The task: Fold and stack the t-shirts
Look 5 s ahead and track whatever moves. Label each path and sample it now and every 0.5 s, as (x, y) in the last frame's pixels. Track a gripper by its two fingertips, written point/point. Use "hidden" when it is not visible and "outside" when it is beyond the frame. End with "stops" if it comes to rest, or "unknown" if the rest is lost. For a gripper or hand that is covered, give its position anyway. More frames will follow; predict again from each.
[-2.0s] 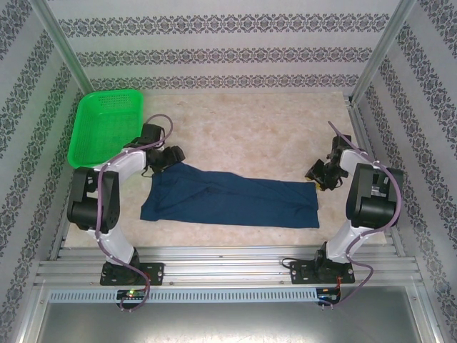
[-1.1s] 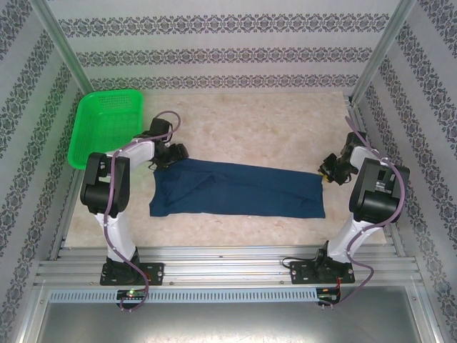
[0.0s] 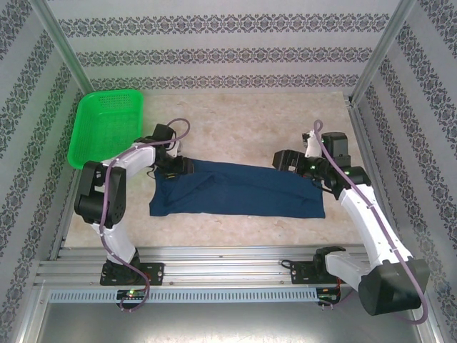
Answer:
robot's left gripper: (177, 175)/(190, 173) (181, 168)/(193, 167) (186, 173)/(193, 173) (191, 176)/(191, 176) (196, 201)/(197, 201) (202, 207)/(208, 208) (199, 188)/(213, 190) (191, 196)/(197, 196) (204, 211)/(210, 212) (202, 203)/(212, 205) (202, 210)/(210, 212)

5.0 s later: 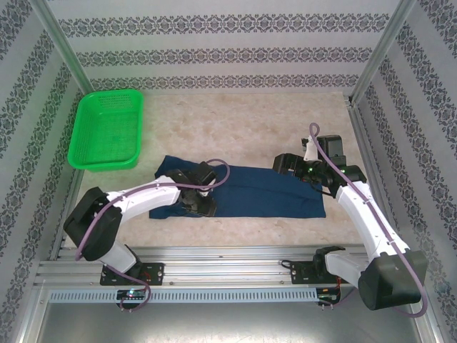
robot's left gripper: (202, 210)/(210, 212) (203, 207)/(210, 210) (205, 207)/(209, 209) (216, 211)/(216, 211) (205, 204)/(212, 207) (204, 208)/(210, 210) (207, 210)/(208, 210) (213, 212)/(214, 213) (206, 197)/(220, 202) (173, 205)/(181, 203) (184, 161)/(192, 159)
robot's right gripper: (275, 164)/(296, 171) (279, 166)/(299, 173) (279, 166)/(299, 173) (280, 166)/(300, 173) (279, 167)/(299, 174) (280, 167)/(300, 175) (280, 168)/(300, 176) (280, 169)/(300, 176) (276, 179)/(297, 188) (268, 187)/(279, 192) (265, 188)/(274, 192)

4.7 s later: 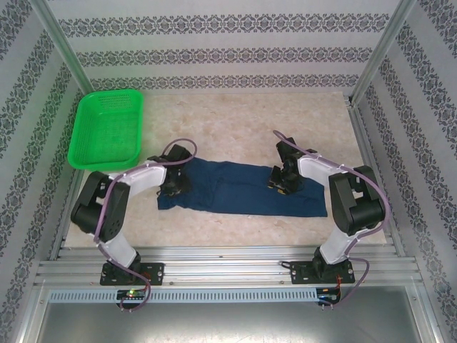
navy blue t-shirt: (239, 189) (234, 180) (228, 176) (218, 186) (218, 185) (218, 182) (217, 173) (216, 164) stops
robot's left gripper: (176, 192)/(185, 190) (194, 141)/(202, 139) (214, 122)/(221, 119) (203, 114)/(213, 109) (195, 127)/(205, 125) (205, 138)/(214, 136) (207, 124)/(216, 120) (180, 126)/(197, 116) (172, 218)/(186, 209) (179, 230)/(191, 221) (180, 231)/(191, 223)
robot's right gripper: (271, 187)/(279, 191) (251, 192)/(259, 196) (206, 197)/(213, 205) (207, 199)/(217, 212) (219, 168)/(231, 175) (220, 158)/(231, 163) (220, 139)/(232, 147) (223, 161)/(240, 168) (226, 224)/(243, 231) (221, 223)/(236, 230) (223, 225)/(235, 230)

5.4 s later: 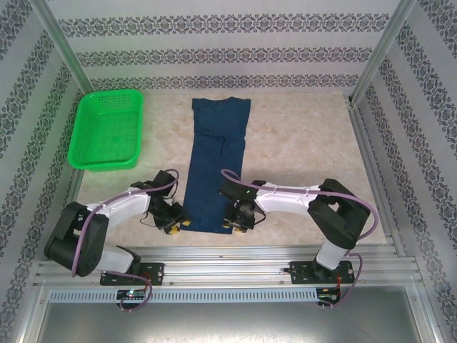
navy blue t-shirt: (216, 164) (217, 164) (217, 163) (218, 160) (219, 156) (219, 154) (219, 152) stops
robot's left gripper: (181, 230)/(189, 225) (202, 214)/(203, 214) (193, 226)/(194, 226) (189, 233)/(190, 233) (199, 199)/(200, 199) (200, 170)/(200, 169) (201, 156)/(202, 156) (203, 155)/(204, 154) (196, 124)/(206, 115) (185, 195)/(194, 186) (191, 188)/(197, 181)
robot's right gripper: (226, 227)/(234, 230) (215, 225)/(216, 225) (229, 231)/(230, 231) (240, 236)/(240, 236) (245, 207)/(245, 207) (243, 176)/(244, 176) (243, 163)/(243, 163) (242, 159)/(243, 159) (249, 129)/(259, 135) (239, 190)/(250, 196) (233, 186)/(241, 191)

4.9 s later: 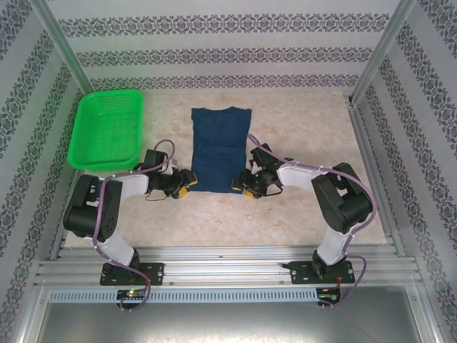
navy blue t-shirt: (219, 150) (219, 150) (219, 175) (219, 166) (221, 163) (221, 159) (221, 159) (221, 159) (221, 159) (247, 147) (270, 137)
robot's left gripper: (189, 190)/(197, 182) (195, 181)/(195, 181) (188, 208)/(188, 207) (189, 180)/(189, 180) (192, 151)/(192, 150) (194, 144)/(195, 144) (185, 107)/(193, 94) (153, 122)/(173, 116) (140, 148)/(164, 142) (131, 155)/(157, 149) (127, 161)/(153, 155)
robot's right gripper: (234, 188)/(244, 193) (235, 186)/(236, 186) (236, 211)/(236, 211) (239, 180)/(240, 180) (240, 151)/(241, 151) (241, 141)/(242, 142) (240, 95)/(250, 102) (223, 160)/(241, 159) (214, 153)/(232, 151) (246, 140)/(263, 140) (277, 130)/(294, 130)

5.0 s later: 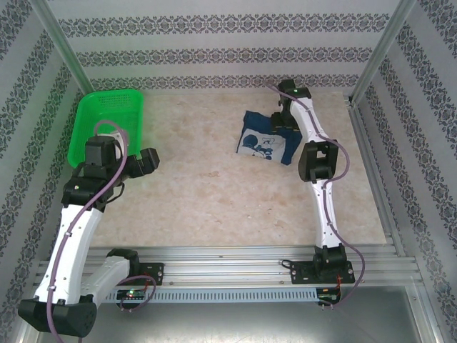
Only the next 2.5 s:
robot's left gripper: (127, 161)/(153, 155) (129, 155)/(155, 150) (133, 175)/(157, 171) (133, 164)/(157, 162) (137, 162)/(160, 162) (137, 162)/(160, 162)
robot's right gripper: (277, 130)/(294, 130) (276, 103)/(301, 104) (300, 180)/(325, 184) (297, 159)/(322, 160) (301, 158)/(326, 161) (301, 156)/(325, 159)

